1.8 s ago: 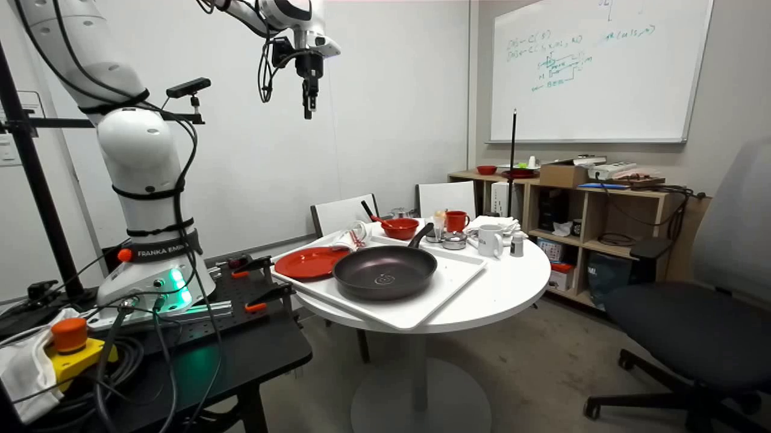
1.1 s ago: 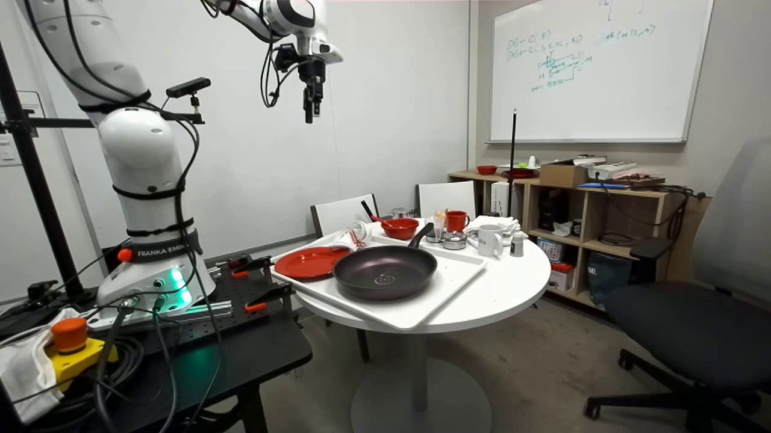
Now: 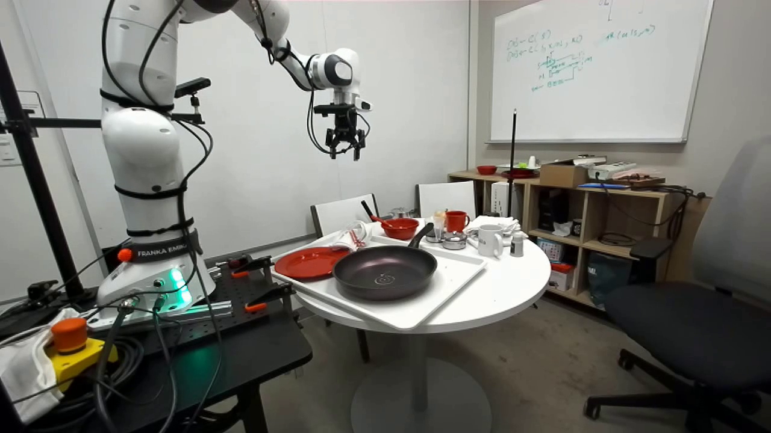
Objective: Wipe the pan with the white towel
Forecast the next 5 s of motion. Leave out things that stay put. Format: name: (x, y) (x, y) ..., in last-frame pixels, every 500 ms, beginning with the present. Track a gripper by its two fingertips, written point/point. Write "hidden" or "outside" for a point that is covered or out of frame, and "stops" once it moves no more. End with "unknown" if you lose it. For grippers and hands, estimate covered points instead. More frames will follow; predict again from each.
white towel with red stripes: (353, 238) (353, 238) (353, 238) (353, 238) (353, 238) (353, 238) (353, 238) (353, 238) (353, 236) (353, 225) (361, 207)
gripper: (356, 161)/(335, 160) (362, 182)/(341, 180) (362, 189)/(342, 187) (362, 189)/(342, 186) (360, 214)/(339, 210) (360, 232)/(339, 228) (358, 239)/(337, 236) (357, 242)/(347, 240) (356, 242)/(352, 241) (354, 227)/(350, 227) (361, 203)/(357, 203)

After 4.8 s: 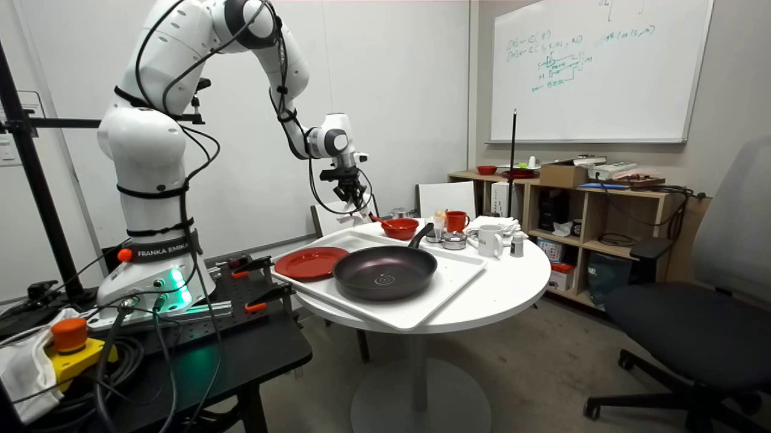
white towel with red stripes: (354, 210) (371, 203) (383, 215) (376, 238) (365, 254) (361, 253) (359, 253) (356, 257) (352, 262) stops
gripper: (356, 211)/(352, 211) (371, 201)/(367, 201) (383, 215)/(379, 215) (376, 240)/(373, 239) (363, 256)/(359, 255) (359, 254)/(355, 254) (357, 254)/(353, 253) (354, 256)/(349, 254) (350, 263)/(346, 261) (347, 268)/(343, 266) (345, 273)/(342, 270)

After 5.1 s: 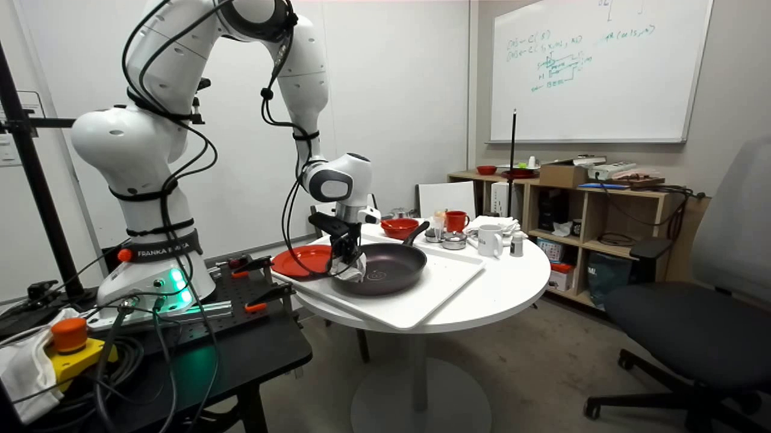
white towel with red stripes: (349, 267) (348, 259) (348, 252) (348, 246) (351, 249) (354, 252) (356, 255) (356, 259) (351, 264) stops
gripper: (344, 273)/(341, 271) (343, 275)/(339, 273) (346, 265)/(343, 263) (351, 243)/(347, 243) (357, 231)/(353, 231) (352, 246)/(348, 245) (357, 255)/(353, 254) (356, 257)/(352, 256) (352, 266)/(348, 264) (345, 273)/(341, 271) (344, 267)/(341, 266)

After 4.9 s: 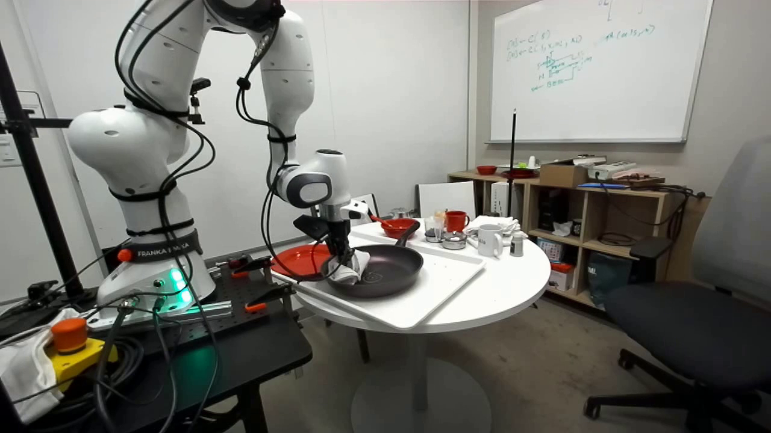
white towel with red stripes: (347, 267) (343, 252) (346, 236) (345, 227) (341, 220) (341, 211) (350, 220) (355, 230) (355, 236) stops
gripper: (344, 271)/(341, 269) (344, 254)/(341, 252) (348, 236)/(345, 235) (345, 229)/(342, 228) (339, 221)/(335, 221) (341, 211)/(337, 211) (351, 216)/(348, 216) (357, 230)/(354, 230) (357, 236)/(349, 236) (358, 231)/(339, 230) (356, 212)/(336, 213)

